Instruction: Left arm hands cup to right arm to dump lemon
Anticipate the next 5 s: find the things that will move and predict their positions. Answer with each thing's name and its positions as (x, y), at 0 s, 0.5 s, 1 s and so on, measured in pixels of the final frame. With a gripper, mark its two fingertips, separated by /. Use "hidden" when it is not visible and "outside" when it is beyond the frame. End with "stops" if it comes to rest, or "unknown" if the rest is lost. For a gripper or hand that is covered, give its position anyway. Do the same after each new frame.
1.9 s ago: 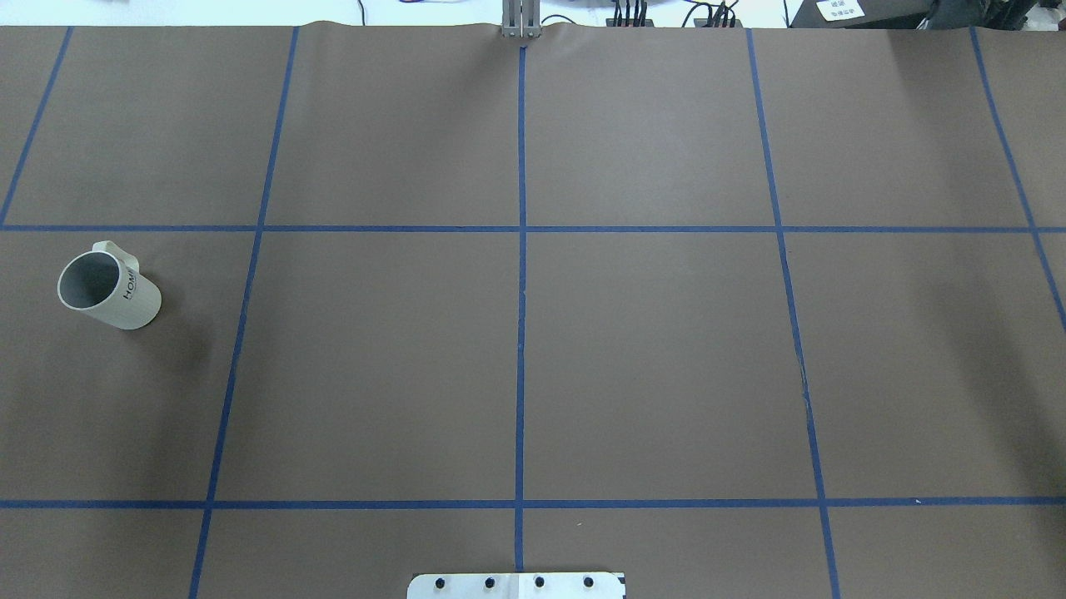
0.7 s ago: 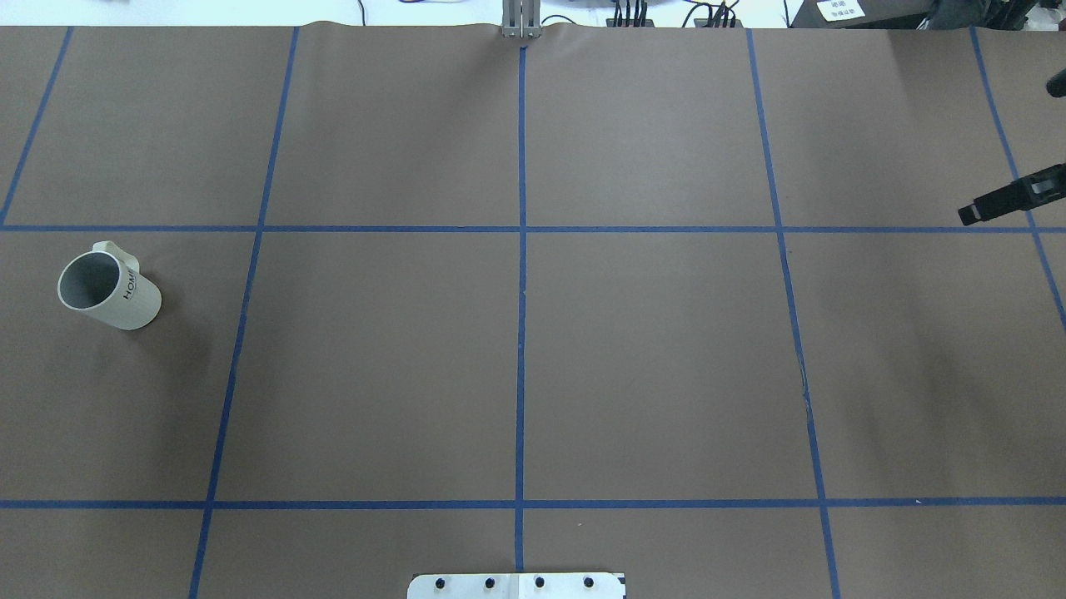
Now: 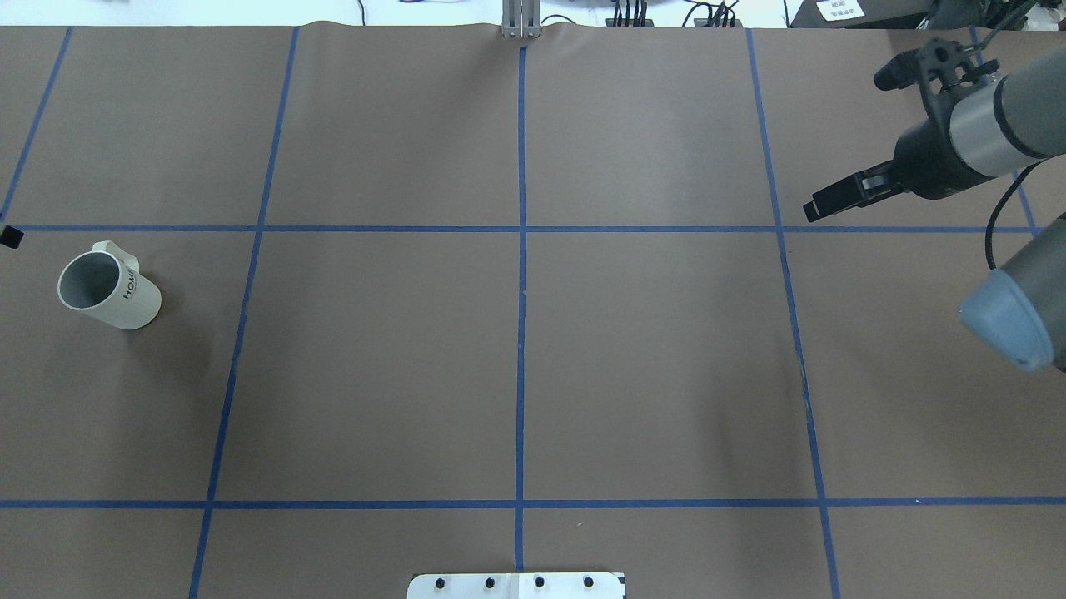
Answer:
white mug: (110, 288) (110, 288) (112, 287) (117, 280) (140, 250) (213, 185) (301, 125) (395, 122) (458, 153) (486, 165) (498, 169)
robot's left gripper: outside/(42, 245) (32, 261)/(86, 264) (65, 276)/(88, 278) (76, 277)/(78, 277) (95, 248)/(96, 248) (174, 174)/(176, 174) (254, 127)/(257, 126) (348, 129)/(350, 128) (414, 165)/(416, 163) (447, 172)/(449, 171) (455, 180)/(457, 179)
robot's right gripper: (793, 223)/(849, 204) (780, 229)/(836, 209) (780, 230)/(836, 210) (775, 223)/(831, 202) (745, 190)/(798, 163) (657, 169)/(708, 133) (587, 172)/(635, 122) (505, 201)/(558, 146) (479, 212)/(535, 158) stops

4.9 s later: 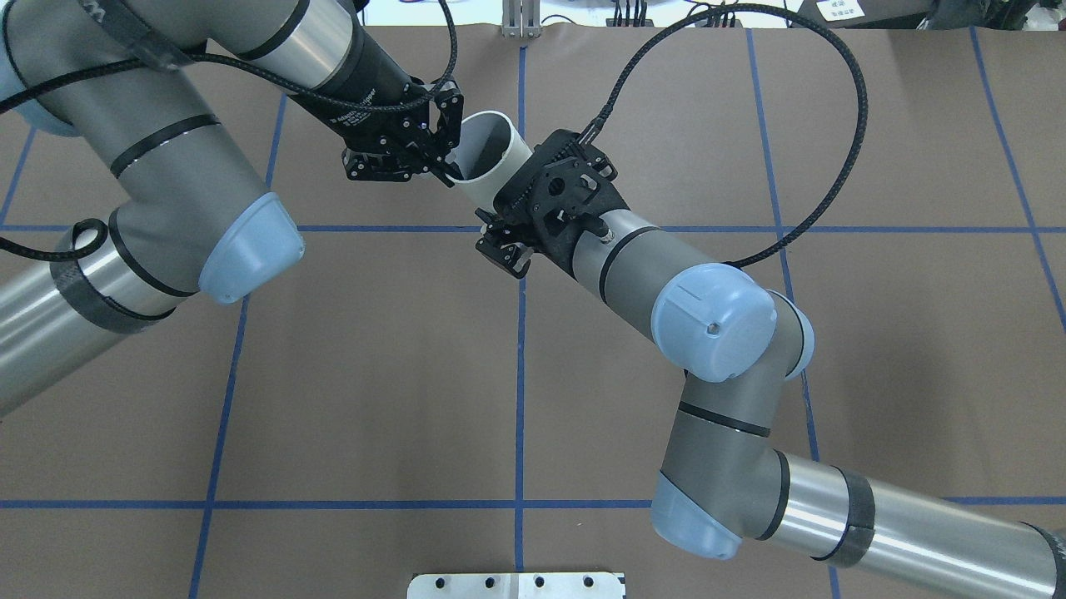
white mug: (496, 168) (504, 172) (506, 171) (516, 184) (525, 196) (564, 185) (627, 142) (724, 110) (861, 124) (984, 136) hidden
yellow lemon: hidden (515, 161) (518, 161) (528, 179) (538, 196) (556, 198) hidden hidden hidden hidden hidden
robot's left gripper: (453, 178)/(456, 176) (463, 189)/(465, 188) (468, 188)/(470, 187) (471, 187)/(474, 185) (430, 196)/(493, 153) (361, 187)/(429, 150) (268, 200)/(332, 187) (155, 186)/(216, 196) (45, 180)/(102, 204) (13, 191)/(69, 217) outside/(47, 215)
robot's right gripper: (482, 214)/(536, 156) (484, 212)/(538, 154) (484, 216)/(538, 158) (484, 217)/(536, 162) (504, 235)/(550, 185) (544, 229)/(590, 183) (610, 169)/(663, 137) (723, 102)/(779, 81) (841, 111)/(901, 93) (935, 164)/(993, 147) (1049, 214)/outside

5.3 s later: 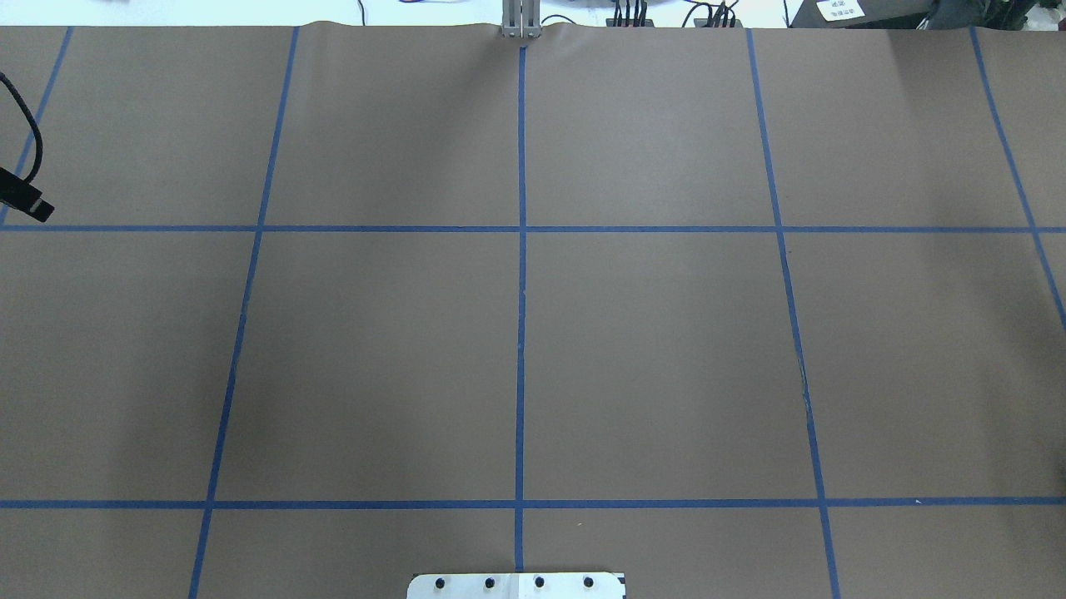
robot's right gripper: outside outside outside outside outside outside outside outside outside outside (1058, 186)/(1063, 194)

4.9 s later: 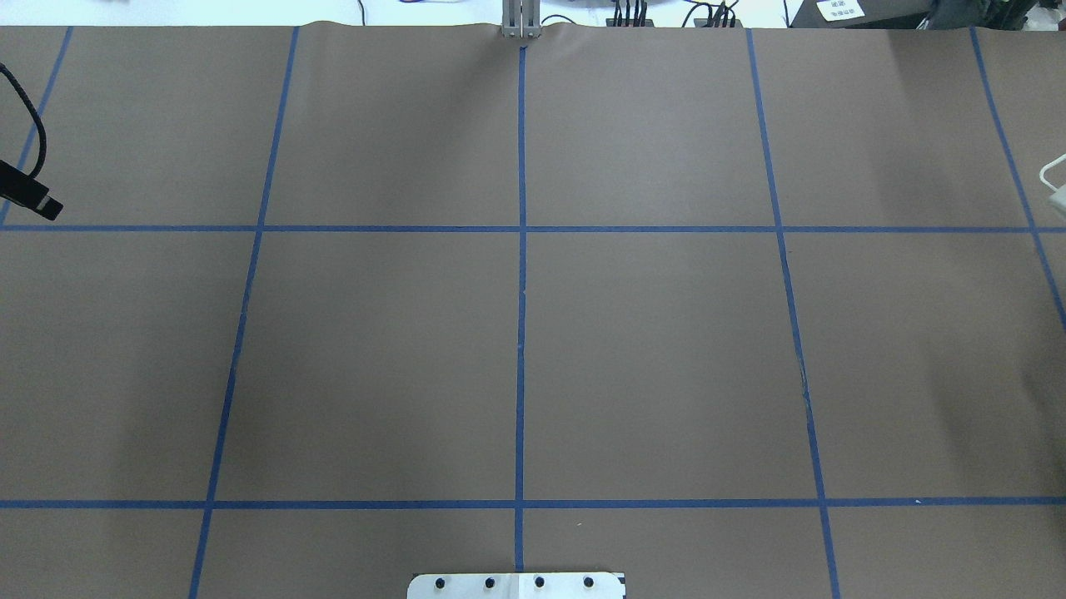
white mug: (1063, 186) (965, 142) (856, 114) (738, 126) (655, 129) (601, 121) (554, 125) (512, 130) (503, 144) stops
robot's left gripper: outside/(56, 213) outside/(57, 213) (6, 191)/(64, 212) (36, 178)/(99, 184) (154, 153)/(221, 133) (253, 159)/(321, 127) (318, 152)/(385, 113) (398, 153)/(462, 110) (418, 152)/(478, 110) (429, 162)/(484, 126) (457, 166)/(479, 153)
robot's right gripper: outside (961, 148)/(978, 154) (820, 121)/(849, 121) (699, 158)/(736, 140) (630, 164)/(669, 133) (573, 151)/(618, 119) (526, 152)/(575, 120) (502, 163)/(551, 128) (494, 176)/(543, 142) stops

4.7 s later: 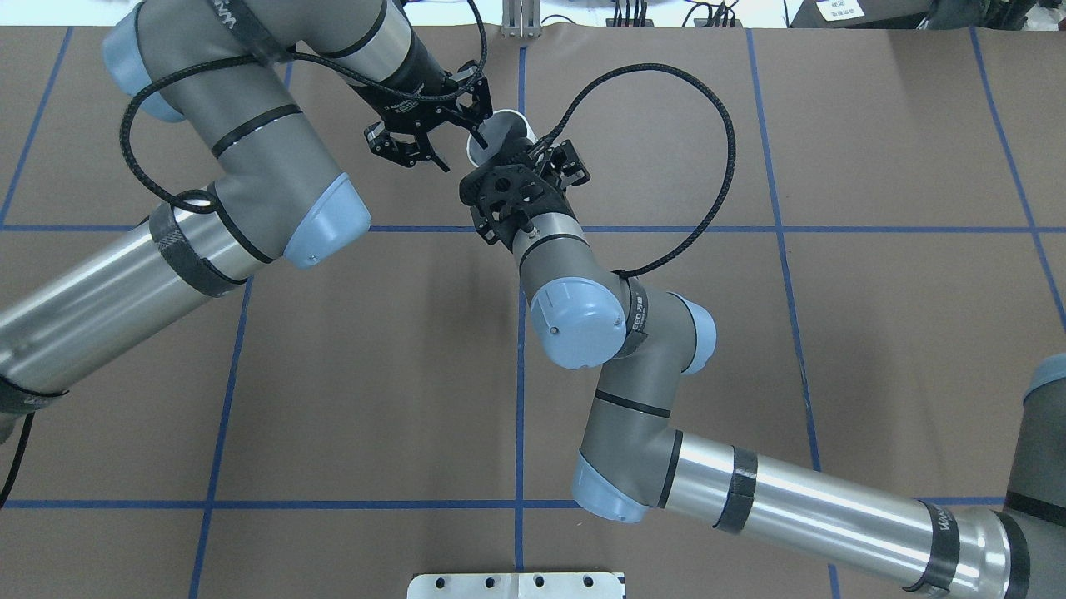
white mug: (501, 150) (501, 150) (501, 150) (503, 150) (506, 151) (509, 161) (513, 174) (512, 168) (486, 154) (433, 149) (304, 188)
robot's left gripper: (436, 166)/(487, 135) (459, 169)/(481, 156) (462, 173)/(484, 161) (472, 171)/(476, 169) (472, 171)/(476, 169) (473, 170)/(477, 168) (474, 169)/(478, 167) (473, 169)/(477, 167) (454, 150)/(458, 148) (373, 135)/(377, 134) (251, 173)/(254, 172)
robot's right gripper: (492, 181)/(541, 147) (492, 180)/(541, 146) (491, 180)/(540, 145) (490, 181)/(543, 145) (496, 185)/(552, 146) (488, 200)/(544, 161) (490, 223)/(547, 184) (488, 224)/(549, 183) (489, 209)/(552, 167) (532, 168)/(595, 137) (611, 181)/(671, 161)

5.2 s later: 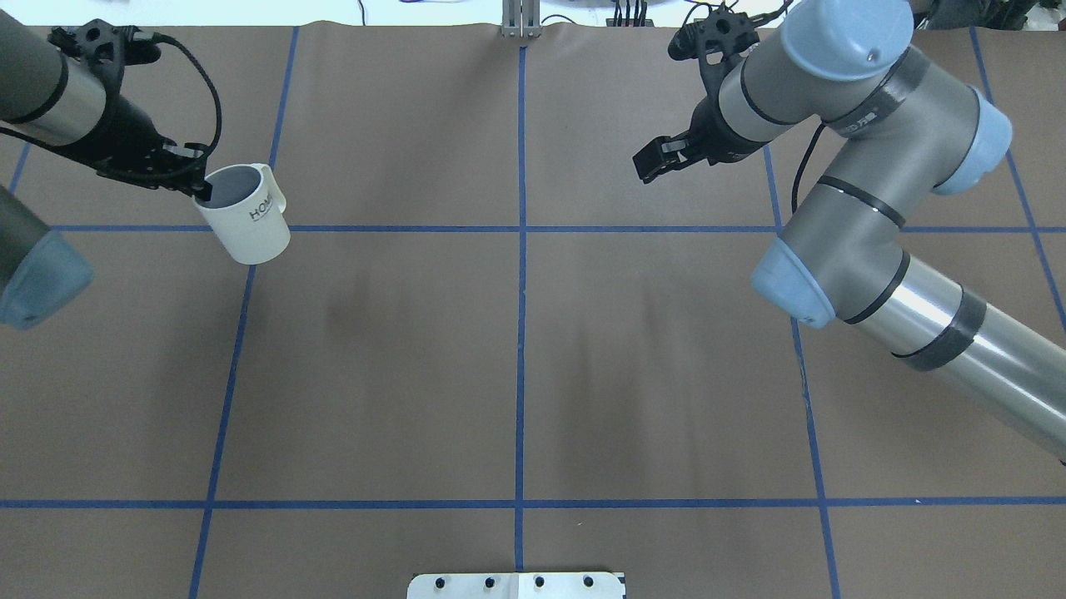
white mug: (243, 213) (201, 234) (158, 255) (122, 273) stops
robot's left gripper: (211, 191)/(215, 190) (120, 233)/(123, 234) (89, 242)/(92, 244) (78, 249)/(91, 255) outside/(42, 242) outside outside outside outside outside outside
robot's right gripper: (643, 179)/(703, 162) (729, 158)/(792, 141) (813, 147)/(878, 126) (881, 130)/(948, 111) (950, 134)/(1022, 120) (1061, 171)/outside outside outside outside stops

